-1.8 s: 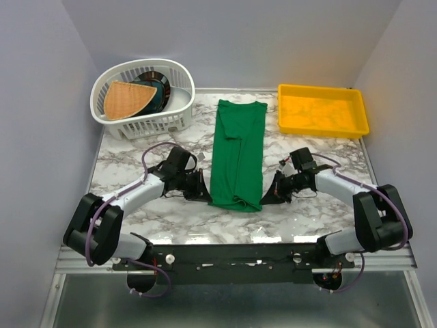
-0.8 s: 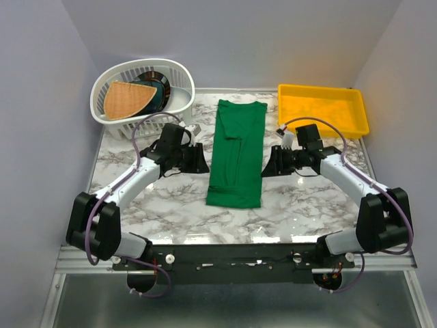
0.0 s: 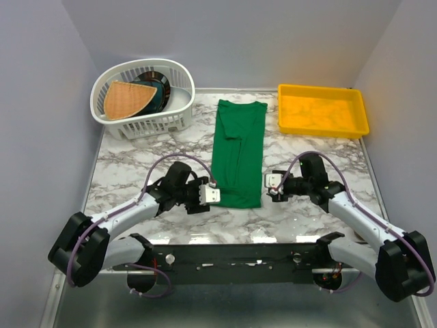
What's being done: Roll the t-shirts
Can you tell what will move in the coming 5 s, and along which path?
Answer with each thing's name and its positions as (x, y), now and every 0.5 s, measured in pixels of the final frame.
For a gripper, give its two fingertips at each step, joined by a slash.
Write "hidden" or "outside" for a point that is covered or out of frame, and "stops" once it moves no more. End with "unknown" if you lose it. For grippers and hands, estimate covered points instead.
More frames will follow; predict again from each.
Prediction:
green t-shirt: (237, 155) (237, 155) (237, 155) (237, 155) (237, 155) (237, 157) (236, 159) (236, 161) (234, 163) (233, 164) (234, 166)
robot's left gripper: (206, 190)/(207, 207) (215, 194)/(212, 207) (215, 200)/(211, 210) (215, 202)/(212, 208) (219, 200)/(219, 200) (218, 203)/(218, 203) (218, 207)/(218, 207) (222, 206)/(222, 206) (217, 209)/(217, 209) (212, 210)/(212, 210) (209, 212)/(209, 212)
robot's right gripper: (267, 193)/(267, 178) (260, 189)/(260, 174) (258, 187)/(258, 172) (258, 186)/(259, 171) (258, 205)/(257, 190) (253, 216)/(250, 200) (243, 219)/(241, 204) (234, 216)/(235, 200) (231, 216)/(232, 200) (238, 211)/(238, 205) (245, 219)/(245, 219)

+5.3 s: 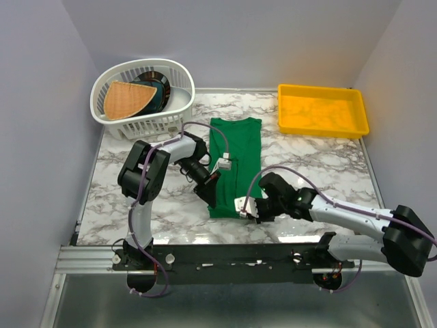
robot's left gripper: (215, 207)/(215, 207) (216, 205)/(216, 205) (212, 198)/(212, 198) (204, 197)/(205, 198) (200, 180)/(203, 184) (196, 177)/(201, 183) (218, 187)/(221, 206) (224, 196)/(225, 213) (224, 199)/(223, 209) (223, 200)/(223, 205) (224, 202)/(225, 205)
robot's right gripper: (251, 217)/(251, 217) (254, 212)/(254, 212) (251, 202)/(251, 202) (254, 203)/(253, 200) (249, 187)/(249, 187) (248, 188)/(248, 186) (261, 189)/(262, 171) (265, 196)/(267, 177) (265, 210)/(264, 191) (258, 224)/(252, 206) (250, 213)/(247, 196)

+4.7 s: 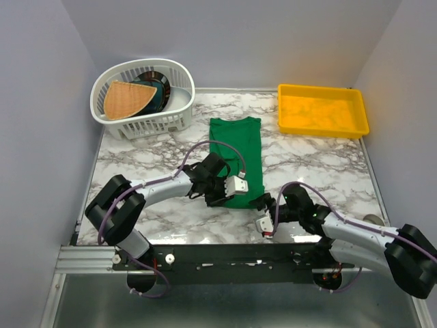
robot's left gripper: (223, 202)/(223, 206) (224, 201)/(225, 203) (223, 200)/(223, 202) (211, 188)/(215, 209) (220, 183)/(224, 205) (219, 182)/(223, 201) (215, 193)/(215, 215) (219, 197)/(216, 217) (223, 197)/(220, 211) (217, 205)/(217, 205) (220, 198)/(220, 198)
robot's right gripper: (254, 221)/(249, 203) (248, 210)/(245, 192) (245, 197)/(245, 192) (244, 195)/(244, 195) (245, 199)/(245, 199) (246, 201)/(246, 201) (247, 203)/(247, 203) (247, 203)/(247, 203) (248, 204)/(248, 204) (246, 210)/(246, 210) (250, 207)/(250, 207)

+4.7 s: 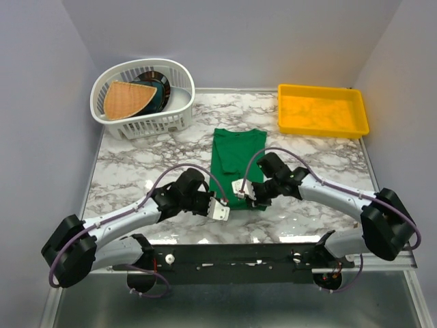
green t-shirt: (238, 170) (237, 167) (236, 163) (235, 161) (235, 161) (235, 161) (235, 161) (235, 160) (236, 159) (235, 163) (235, 165)
robot's left gripper: (217, 205)/(217, 205) (220, 193)/(220, 193) (215, 190)/(215, 190) (212, 185)/(212, 185) (201, 164)/(207, 177) (212, 187)/(212, 209) (222, 180)/(221, 197) (227, 182)/(226, 188) (226, 187)/(226, 187) (228, 194)/(228, 194) (229, 193)/(229, 193)
robot's right gripper: (248, 205)/(248, 205) (251, 201)/(251, 201) (247, 192)/(247, 192) (243, 188)/(243, 188) (243, 187)/(243, 186) (243, 187)/(244, 186) (243, 187)/(243, 186) (243, 187)/(244, 186) (246, 189)/(247, 187) (270, 182)/(271, 169) (258, 196)/(258, 179)

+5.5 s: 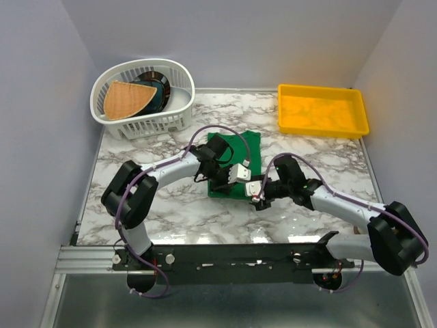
robot's left gripper: (229, 193)/(229, 193) (225, 190)/(225, 190) (225, 190)/(225, 190) (222, 184)/(222, 184) (219, 180)/(220, 182) (201, 166)/(206, 171) (208, 179)/(211, 199) (221, 179)/(220, 194) (222, 181)/(220, 187) (222, 182)/(222, 183) (222, 182)/(221, 183)
robot's right gripper: (249, 202)/(246, 185) (245, 196)/(243, 187) (247, 197)/(247, 196) (246, 191)/(245, 190) (246, 189)/(246, 188) (249, 186)/(249, 186) (249, 183)/(249, 183) (249, 183)/(249, 183) (249, 184)/(250, 183) (262, 172)/(263, 164) (263, 184)/(262, 167)

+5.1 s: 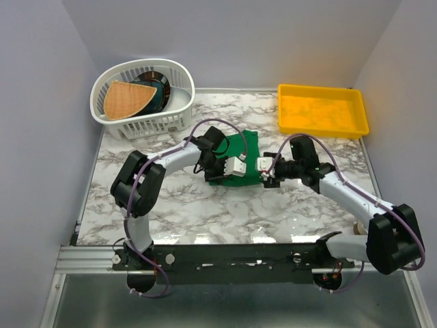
green t-shirt: (235, 160) (234, 162) (234, 163) (234, 166) (237, 170) (239, 167) (244, 163) stops
robot's left gripper: (221, 183)/(221, 184) (220, 185)/(220, 186) (219, 185)/(219, 186) (218, 183)/(217, 184) (222, 177)/(222, 177) (220, 173)/(220, 173) (214, 164)/(216, 170) (206, 159)/(209, 170) (225, 165)/(226, 182) (233, 160)/(236, 177) (213, 139)/(223, 156)
robot's right gripper: (258, 180)/(258, 162) (248, 187)/(244, 169) (244, 190)/(241, 177) (244, 185)/(243, 185) (248, 185)/(248, 184) (248, 175)/(248, 175) (255, 171)/(255, 171) (260, 176)/(260, 175) (254, 166)/(254, 165) (251, 165)/(251, 165) (260, 180)/(260, 180)

